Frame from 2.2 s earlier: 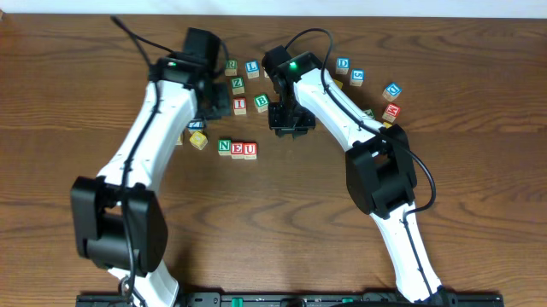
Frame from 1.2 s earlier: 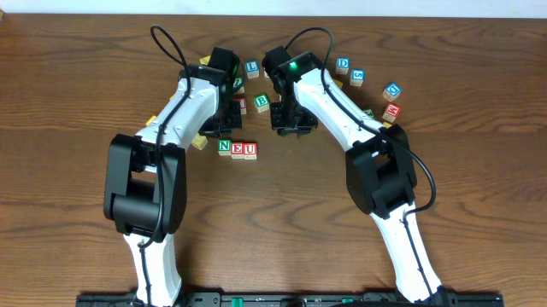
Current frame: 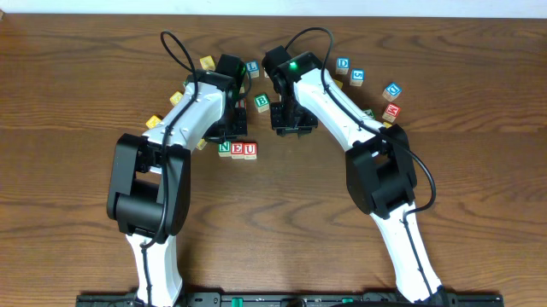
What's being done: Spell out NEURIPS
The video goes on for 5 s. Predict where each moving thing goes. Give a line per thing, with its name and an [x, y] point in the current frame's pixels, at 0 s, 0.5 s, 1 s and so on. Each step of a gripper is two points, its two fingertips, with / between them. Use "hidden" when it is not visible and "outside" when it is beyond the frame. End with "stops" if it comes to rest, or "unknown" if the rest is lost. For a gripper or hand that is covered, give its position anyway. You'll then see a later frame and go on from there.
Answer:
green N block: [225, 149] [225, 149] [225, 150] [225, 150] [225, 150] [225, 150] [225, 150] [227, 149] [229, 150] [230, 150] [238, 151]
red E block: [238, 150] [238, 150] [238, 150] [238, 150] [238, 150] [238, 150] [238, 150] [240, 151] [241, 151] [243, 151] [250, 153]
red U block: [250, 151] [250, 151] [250, 151] [250, 151] [250, 151] [250, 151] [251, 151] [253, 152] [254, 152] [255, 152] [263, 153]
robot's left gripper: [227, 137]/[228, 137] [226, 138]/[228, 138] [227, 137]/[228, 136] [193, 121]/[194, 120] [194, 140]/[195, 139] [203, 146]/[205, 145] [215, 144]/[216, 144] [218, 143]/[219, 143] [220, 143]/[221, 143] [220, 143]/[222, 143] [229, 144]/[230, 144]
robot's right gripper: [284, 134]/[297, 134] [284, 134]/[297, 134] [284, 134]/[297, 134] [284, 134]/[298, 133] [284, 134]/[298, 133] [285, 133]/[300, 132] [285, 133]/[300, 132] [285, 134]/[300, 133] [288, 133]/[302, 132] [293, 130]/[306, 129] [295, 130]/[306, 130]

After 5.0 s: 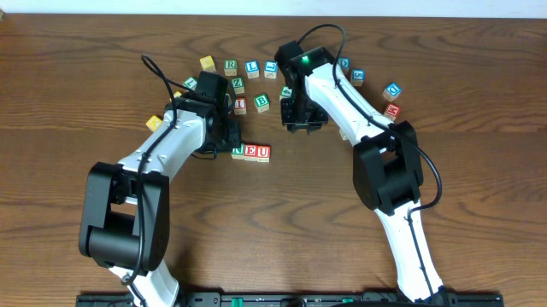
robot's left gripper: [229, 144]/[230, 144] [218, 140]/[219, 140] [169, 101]/[176, 100] [157, 102]/[173, 98] [157, 102]/[173, 98] [159, 98]/[178, 92] [162, 97]/[184, 91] [162, 99]/[184, 93] [158, 89]/[181, 83] [172, 76]/[198, 72] [198, 74]/[224, 73]
robot's right gripper: [295, 131]/[306, 130] [292, 104]/[305, 104] [294, 77]/[322, 76] [292, 78]/[325, 75] [290, 75]/[322, 72] [284, 76]/[317, 72] [284, 76]/[318, 73] [284, 76]/[319, 73] [284, 76]/[319, 72] [296, 70]/[331, 68] [310, 71]/[346, 70]

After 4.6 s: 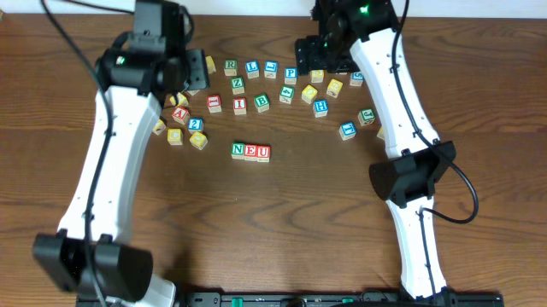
robot's left gripper: [177, 72]/[203, 69] [198, 75]/[223, 73] [195, 75]/[221, 74] [169, 74]/[195, 71] [169, 77]/[196, 74] [169, 77]/[196, 74] [169, 77]/[196, 74] [182, 51]/[211, 47] [214, 51]/[237, 49] [216, 55]/[238, 54] [219, 65]/[238, 64]
robot's right gripper: [301, 68]/[337, 67] [310, 71]/[346, 70] [309, 69]/[345, 69] [300, 65]/[334, 64] [321, 73]/[356, 73] [335, 71]/[371, 73] [329, 68]/[365, 69] [319, 67]/[355, 67] [319, 78]/[357, 77] stops

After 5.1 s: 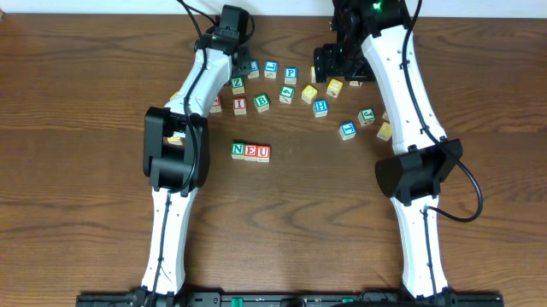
green R block: hidden hidden hidden hidden [262, 119] [268, 134] [276, 153] hidden hidden hidden hidden
robot's left gripper: [220, 64]/[236, 63] [223, 64]/[233, 63] [222, 61]/[231, 60] [201, 36]/[214, 35] [252, 101]/[264, 103] [272, 126]/[282, 128] [276, 144]/[286, 145] [273, 147]/[283, 147] [272, 148]/[283, 149] [271, 148]/[285, 148] [273, 133]/[287, 134]
robot's right gripper: [320, 80]/[357, 79] [321, 80]/[358, 79] [319, 75]/[356, 74] [333, 57]/[370, 60] [374, 54]/[411, 62] [377, 56]/[415, 64] stops

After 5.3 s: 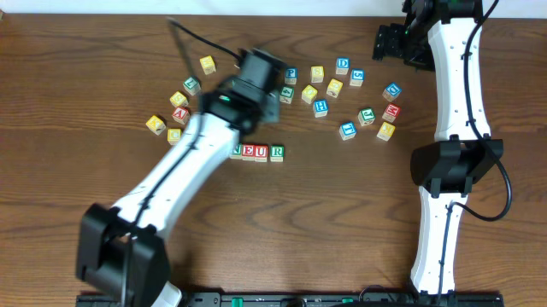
robot's left gripper: [246, 95]/[263, 95] [197, 75]/[216, 84] [211, 97]/[223, 110] [210, 95]/[221, 109] [208, 89]/[220, 101] [143, 66]/[166, 69] [102, 91]/[125, 87] [103, 96]/[127, 92] [105, 101]/[128, 96] stops
robot's right gripper: [377, 57]/[415, 65] [368, 58]/[406, 65] [368, 61]/[406, 68] [368, 62]/[406, 69] [367, 61]/[405, 68] [281, 53]/[315, 48] [198, 96]/[225, 70] [198, 100]/[222, 84] [203, 96]/[224, 90] [208, 96]/[219, 94] [218, 94]/[228, 90]

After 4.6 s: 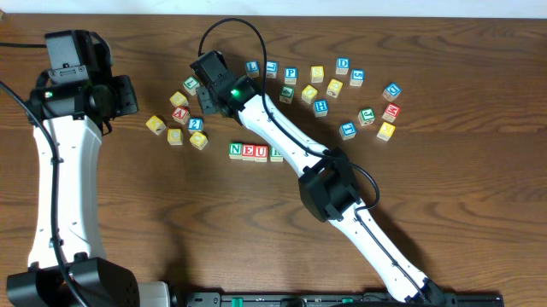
red I block: hidden hidden [240, 106] hidden hidden [240, 106] hidden hidden hidden hidden [317, 131]
robot's right gripper: [209, 96]/[219, 94] [219, 85]/[229, 81] [217, 65]/[238, 52] [212, 112]/[229, 98] [227, 104]/[244, 98] [234, 95]/[250, 93] [235, 106]/[250, 103] [237, 104]/[244, 103] [239, 96]/[246, 95] [305, 92]/[314, 92] [317, 124]/[326, 123]

